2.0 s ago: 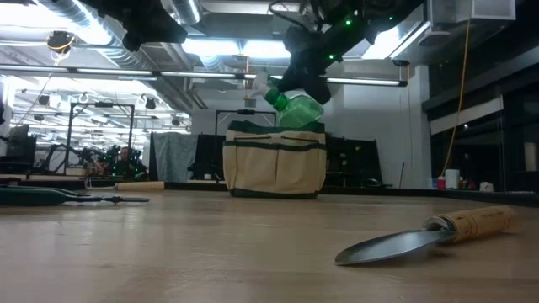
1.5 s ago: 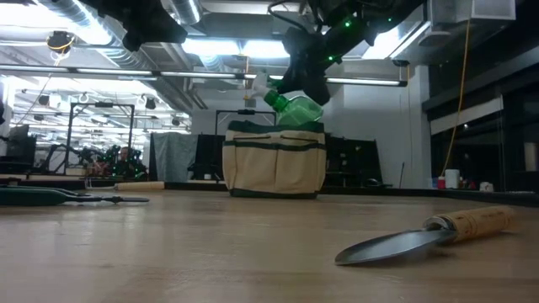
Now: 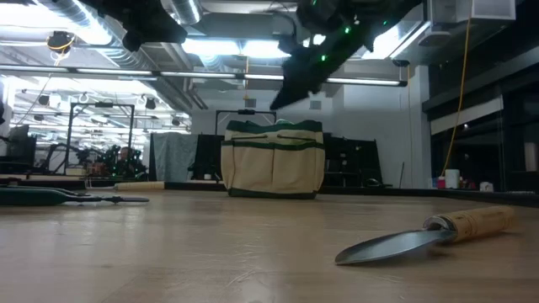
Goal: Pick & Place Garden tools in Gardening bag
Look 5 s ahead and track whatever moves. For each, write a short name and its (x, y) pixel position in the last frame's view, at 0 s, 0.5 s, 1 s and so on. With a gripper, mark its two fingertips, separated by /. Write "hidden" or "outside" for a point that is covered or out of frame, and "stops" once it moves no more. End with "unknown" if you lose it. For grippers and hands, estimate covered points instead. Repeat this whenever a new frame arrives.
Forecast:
beige and green gardening bag: (273, 160) (266, 155) (259, 156) stops
robot's right gripper: (271, 103)/(274, 103) (288, 125)/(293, 125) (278, 101)/(282, 103) (261, 40)/(265, 49) outside/(257, 11) outside outside outside outside outside (509, 18)/(457, 36)

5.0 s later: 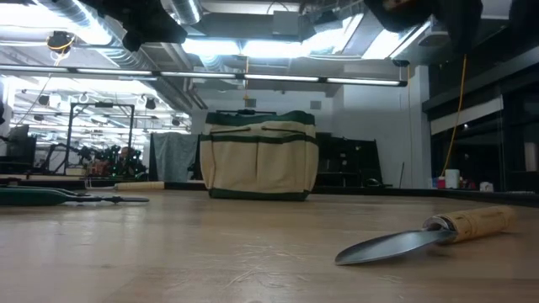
wooden-handled trowel: (430, 235) (430, 235) (430, 235) (428, 234) (426, 233) (431, 234) (437, 235) (484, 251) (493, 254) (446, 236) (357, 211)
robot's right gripper: (509, 18)/(457, 36) (484, 70)/(436, 80) (455, 74)/(413, 84) (454, 173)/(413, 171) (444, 226)/(407, 218) (437, 226)/(414, 222) (451, 227)/(429, 225) (537, 240)/(499, 236) outside/(501, 237) (451, 220)/(430, 220) (347, 201)/(341, 201)

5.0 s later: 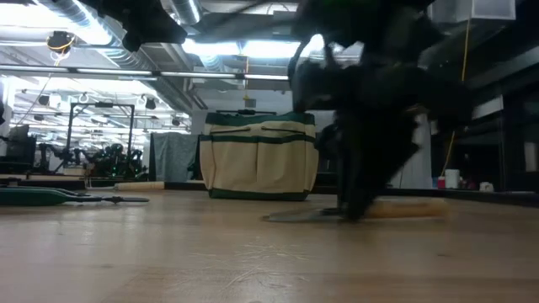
wooden-handled trowel: (357, 211) (332, 200) (313, 191) (295, 164) (265, 82) (246, 20) (246, 2) (241, 3) (239, 22) (276, 83) (275, 88)
robot's right gripper: (347, 201)/(341, 201) (307, 187)/(307, 189) (294, 182)/(295, 184) (281, 152)/(282, 155) (246, 64)/(247, 71) outside outside outside (227, 7)/(231, 13) (267, 72)/(270, 75) (265, 84)/(266, 85)

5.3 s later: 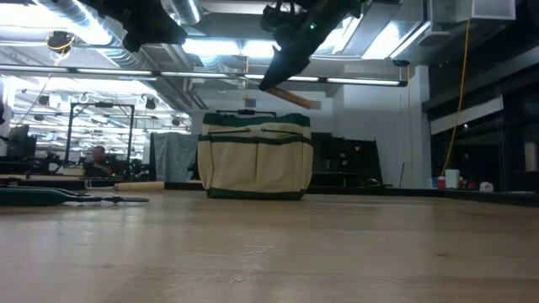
wooden-handled trowel: (274, 90) (268, 98) (242, 136) stops
robot's right gripper: (261, 81)/(262, 82) (261, 82)/(263, 83) (261, 82)/(264, 84) (257, 77)/(262, 82) (251, 63)/(256, 74) (261, 60)/(265, 74) (289, 49)/(288, 63) outside/(330, 16) (424, 2)/(411, 25) (437, 53)/(431, 71) (445, 74)/(438, 90)

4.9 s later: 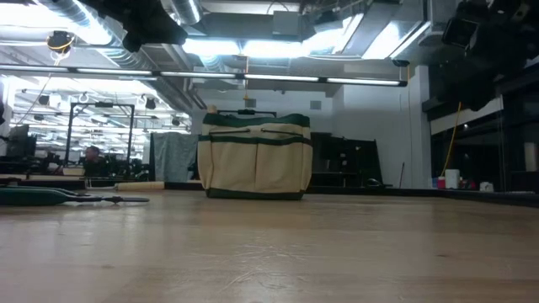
robot's left gripper: (183, 41)/(185, 37) (183, 41)/(185, 37) (183, 41)/(185, 37) (183, 41)/(185, 37) (183, 41)/(185, 37) (183, 41)/(185, 37) (184, 41)/(186, 36) (184, 41)/(186, 35) (189, 45)/(191, 40) (201, 73)/(203, 67) (190, 100)/(196, 92)
robot's right gripper: (445, 75)/(437, 90) (444, 48)/(430, 64) (435, 28)/(419, 44) (429, 58)/(415, 67) (429, 103)/(417, 108) stops

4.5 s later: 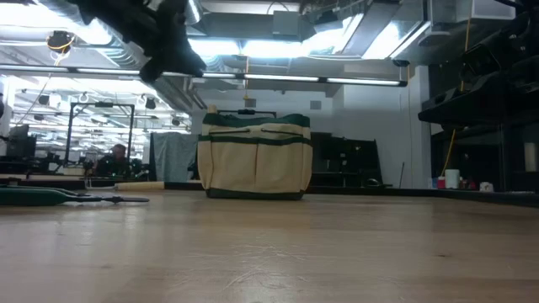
wooden-handled hand rake: (126, 186) (126, 186) (126, 186) (126, 186) (126, 186) (126, 186) (127, 186) (129, 184) (146, 163) (187, 97) (222, 42)
robot's left gripper: (201, 73)/(203, 67) (190, 100)/(196, 92) (171, 123)/(177, 120) (154, 147)/(161, 148) (132, 168)/(136, 168) (133, 176)/(135, 177) (134, 183)/(135, 184) (138, 189)/(139, 189) (159, 165)/(161, 165) (193, 93)/(196, 92) (224, 35)/(226, 32)

